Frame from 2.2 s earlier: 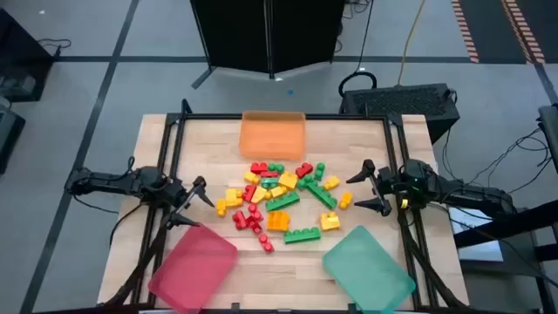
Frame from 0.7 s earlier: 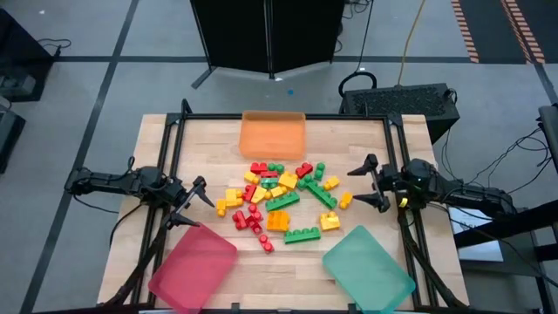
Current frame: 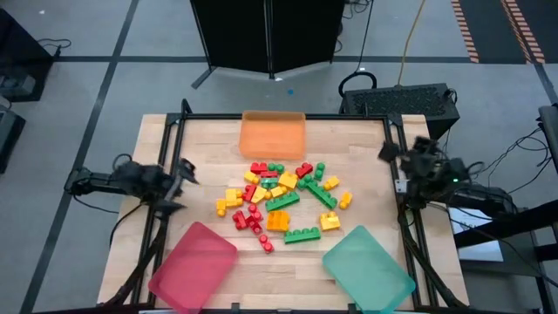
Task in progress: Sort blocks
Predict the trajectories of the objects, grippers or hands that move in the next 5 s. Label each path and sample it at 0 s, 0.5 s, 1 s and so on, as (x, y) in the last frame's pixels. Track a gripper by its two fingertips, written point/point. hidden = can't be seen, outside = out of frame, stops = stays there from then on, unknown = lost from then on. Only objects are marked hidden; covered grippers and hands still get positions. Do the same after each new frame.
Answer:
long green block: (321, 194) (321, 194) (321, 194) (321, 194) (321, 194) (321, 194) (322, 194) (330, 204) (340, 218) hidden (360, 268)
robot's left gripper: (193, 183)/(179, 206) (105, 160)/(93, 189) (138, 136)/(118, 158) (169, 130)/(155, 148) (188, 142)/(180, 160) (189, 144)/(182, 162) stops
robot's right gripper: (407, 149)/(383, 141) (421, 144)/(395, 124) (364, 146)/(347, 136) (343, 171)/(353, 157) (324, 198)/(337, 181) (323, 204)/(334, 187) (321, 201)/(325, 195) (327, 197)/(332, 191) (356, 251)/(361, 245) (362, 279)/(371, 263) (327, 254)/(338, 233)

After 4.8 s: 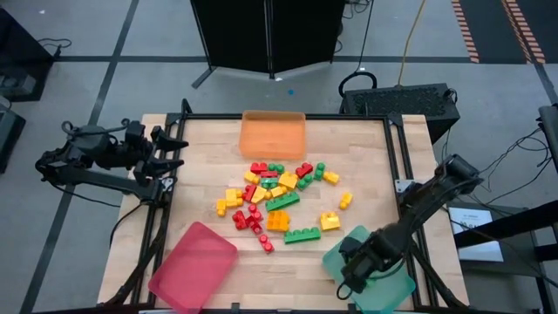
long green block: (302, 235) (302, 235) (302, 235) (302, 235) hidden hidden hidden (340, 274) stops
robot's right gripper: (351, 279)/(364, 259) (305, 234)/(307, 210) (303, 245)/(300, 224) (305, 238)/(304, 230) (311, 226)/(313, 217) (357, 257)/(362, 248) (356, 267)/(362, 255) (329, 256)/(338, 239) (286, 230)/(283, 209) (284, 238)/(276, 220) (292, 231)/(287, 217)

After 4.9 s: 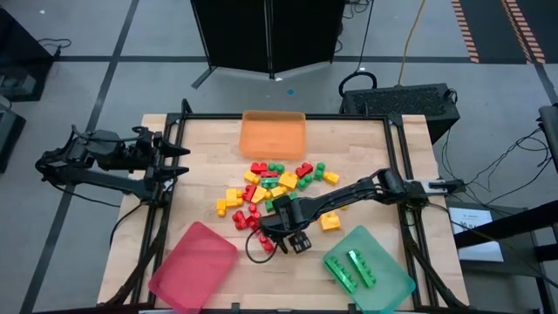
robot's right gripper: (293, 234)/(287, 220) (289, 218)/(289, 218) (266, 207)/(266, 207) (270, 131)/(270, 131) (269, 132)/(273, 126) (258, 210)/(261, 199) (255, 241)/(264, 229) (258, 243)/(268, 234) (270, 238)/(274, 233) (246, 232)/(251, 227) (208, 235)/(211, 228)

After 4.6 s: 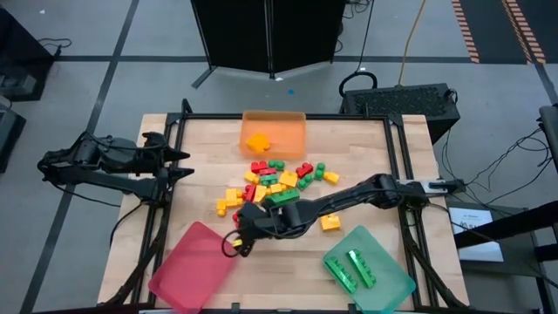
small red block: hidden hidden (207, 256) (210, 259) (214, 271) (211, 276) stops
small red block: hidden hidden (254, 225) (254, 225) (254, 225) hidden hidden hidden hidden hidden (217, 260)
robot's right gripper: (237, 228)/(242, 223) (206, 241)/(209, 235) (197, 255)/(199, 249) (203, 259)/(204, 253) (202, 250)/(206, 235) (248, 228)/(256, 217) (250, 234)/(259, 225) (255, 230)/(256, 229) (240, 236)/(240, 236) (211, 258)/(211, 258) (215, 270)/(215, 263)

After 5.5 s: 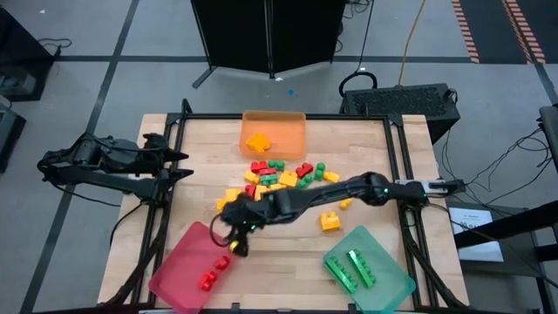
small red block: hidden hidden hidden hidden (223, 227) (213, 243) (221, 253) stops
robot's right gripper: (226, 239)/(229, 225) (252, 221)/(256, 208) (258, 216)/(262, 205) (260, 214)/(262, 208) (224, 234)/(225, 227) (211, 254)/(212, 246) (213, 263)/(213, 248) (229, 235)/(229, 219) (229, 227)/(237, 213) (233, 223)/(242, 209) (237, 221)/(246, 208)

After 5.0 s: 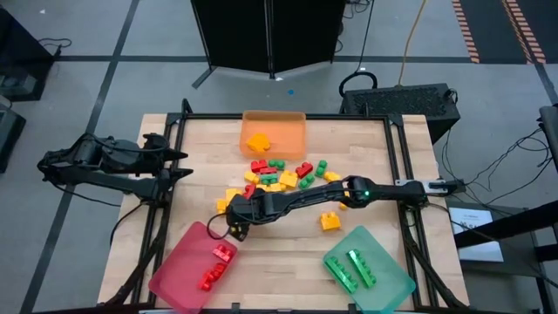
robot's right gripper: (237, 221)/(246, 208) (245, 223)/(252, 214) (246, 221)/(250, 217) (221, 230)/(224, 223) (213, 258)/(214, 251) (214, 265)/(216, 248) (281, 233)/(285, 214) (334, 231)/(337, 214) (333, 238)/(334, 219) (327, 228)/(326, 209) (324, 229)/(325, 215)

